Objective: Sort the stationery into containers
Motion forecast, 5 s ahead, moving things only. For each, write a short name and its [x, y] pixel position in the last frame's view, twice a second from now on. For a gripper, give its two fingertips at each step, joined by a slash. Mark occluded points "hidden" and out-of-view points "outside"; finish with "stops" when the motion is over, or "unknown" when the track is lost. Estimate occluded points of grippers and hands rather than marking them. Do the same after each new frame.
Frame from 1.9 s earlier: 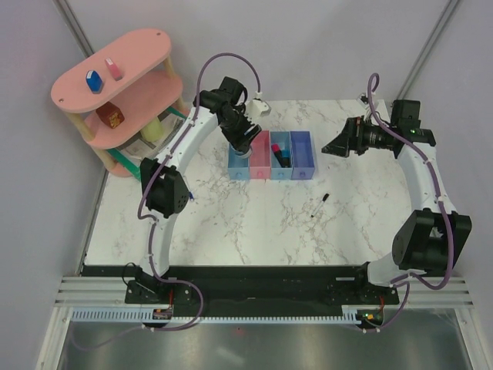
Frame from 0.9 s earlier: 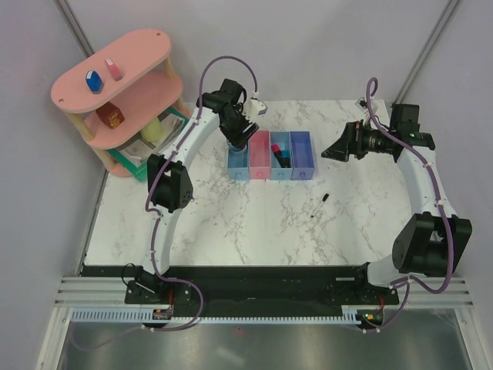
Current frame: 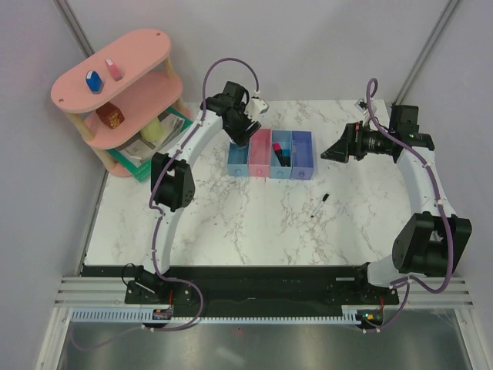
robot's left gripper: [236, 132]/[246, 144] [237, 133]/[247, 145] [237, 129]/[252, 145] [215, 129]/[230, 149] [187, 173]/[203, 190] [177, 181]/[195, 196] [177, 195]/[195, 208] [181, 197]/[200, 207] [181, 196]/[199, 205] [187, 200]/[189, 201] [187, 200]/[189, 201]
robot's right gripper: [322, 155]/[333, 150] [322, 155]/[333, 150] [322, 160]/[332, 155] [325, 192]/[338, 190] [323, 198]/[339, 199] [318, 200]/[334, 200] [317, 199]/[324, 198] [319, 199]/[321, 199] stops

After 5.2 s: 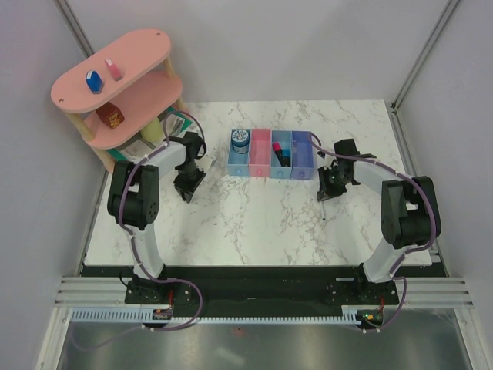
white marker with black cap: [323, 206] [326, 203] [324, 188] [290, 149] [265, 141] [262, 148] [259, 153] stops
white marker with blue cap: hidden hidden hidden hidden hidden hidden [249, 160] [254, 160] [260, 159] [262, 156] [263, 153]
robot's left gripper: [186, 200]/[188, 201] [193, 177]/[195, 178] [202, 165]/[204, 167] [202, 147]/[203, 150] [221, 137]/[221, 140] [228, 129]/[228, 132] [236, 142]/[236, 144] [244, 133]/[244, 135] [251, 141]/[250, 142] [256, 136]/[255, 138] [256, 134]/[255, 135]
robot's right gripper: [319, 199]/[321, 199] [322, 196]/[323, 195] [320, 179]/[321, 179] [284, 142]/[285, 141] [259, 131]/[260, 131] [258, 142]/[264, 141] [264, 137]/[268, 135] [267, 150]/[267, 151] [268, 148]/[268, 151] [266, 154]/[265, 156] [265, 155]/[264, 156]

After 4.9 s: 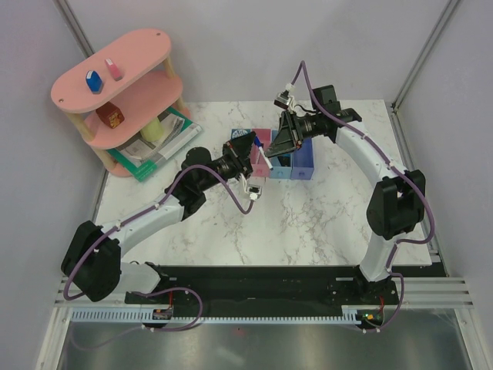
white marker with blue cap: [263, 153] [260, 150] [257, 146] [259, 148] [263, 146] [267, 153] stops
robot's left gripper: [256, 134]/[255, 135] [257, 129]/[256, 134] [239, 113]/[240, 133] [166, 71]/[187, 91] [130, 78]/[155, 87] [116, 72]/[142, 77] [93, 58]/[122, 62] [68, 68]/[95, 70] [82, 73]/[105, 76] [91, 77]/[100, 79] [94, 79]/[99, 80]
robot's right gripper: [265, 154]/[265, 156] [262, 156]/[262, 157] [256, 150]/[256, 150] [260, 153]/[260, 152] [260, 150]/[265, 149] [259, 153]/[268, 150] [260, 151]/[269, 148] [261, 152]/[270, 148] [262, 153]/[271, 149] [262, 151]/[271, 147] [260, 149]/[269, 144]

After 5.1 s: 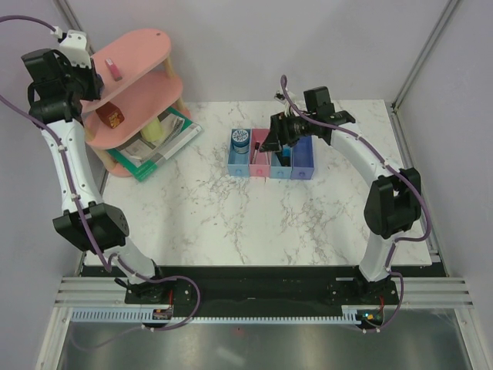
blue and white eraser: [94, 81] [110, 100] [158, 141] [201, 174] [215, 177] [222, 180] [226, 181] [236, 178] [235, 183] [235, 184] [233, 186]
robot's left gripper: [95, 81]/[99, 81] [109, 98]/[114, 100] [158, 140]/[161, 145] [206, 171]/[206, 177] [222, 169]/[222, 175] [222, 178]/[222, 183] [227, 178]/[228, 183] [237, 177]/[238, 183] [239, 180]/[239, 185] stops
robot's right gripper: [260, 150]/[269, 145] [259, 148]/[264, 143] [256, 164]/[259, 144] [259, 172]/[259, 147] [251, 178]/[249, 156] [257, 186]/[258, 161] [252, 188]/[257, 161] [238, 194]/[241, 169] [235, 187]/[238, 170] [235, 188]/[236, 179] [235, 189]/[235, 183]

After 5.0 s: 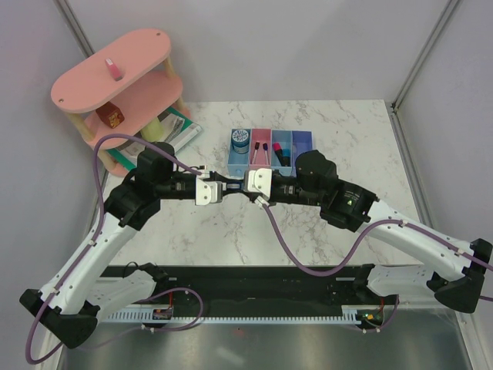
blue and white eraser: [233, 187] [235, 186] [247, 173] [292, 125] [305, 136] [301, 141] [302, 143] [302, 144] [302, 146] [303, 149] [303, 150]
robot's left gripper: [238, 184]/[238, 189] [235, 170]/[235, 202] [217, 158]/[224, 188] [163, 100]/[182, 117] [143, 77]/[165, 91] [142, 74]/[164, 87] [139, 65]/[161, 78] [127, 65]/[149, 74] [118, 69]/[142, 76] [113, 68]/[137, 73] [107, 68]/[129, 70]
robot's right gripper: [235, 188]/[235, 183] [234, 191]/[234, 187] [244, 170]/[245, 166] [291, 121]/[293, 119] [305, 134]/[307, 132] [303, 137]/[305, 136] [302, 141]/[304, 140] [302, 142]/[304, 141] [299, 145]/[305, 141] [300, 142]/[307, 137] [300, 134]/[309, 129]

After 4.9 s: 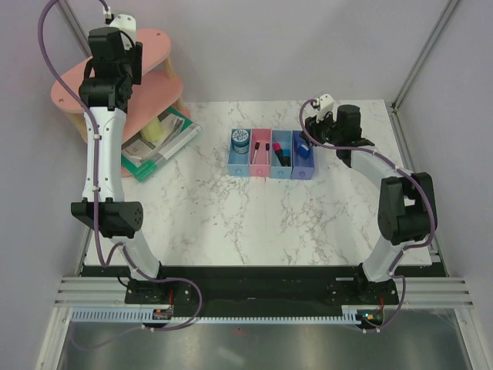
pink eraser: hidden hidden hidden hidden hidden [190, 144] [216, 171] [226, 174] [229, 174] [237, 167] [241, 167]
robot's left gripper: [107, 66]/[130, 69] [108, 71]/[130, 70] [105, 72]/[125, 70] [109, 68]/[116, 67] [123, 80]/[130, 80] [183, 136]/[186, 143] [220, 171]/[220, 178] [231, 169]/[231, 176] [230, 173]/[230, 180] [237, 165]/[238, 172] [241, 165]/[241, 173]
robot's right gripper: [300, 134]/[309, 129] [301, 130]/[309, 125] [300, 133]/[308, 128] [300, 134]/[308, 129] [299, 134]/[308, 128] [293, 143]/[300, 126] [276, 167]/[275, 145] [254, 180]/[251, 159] [243, 173]/[243, 153] stops

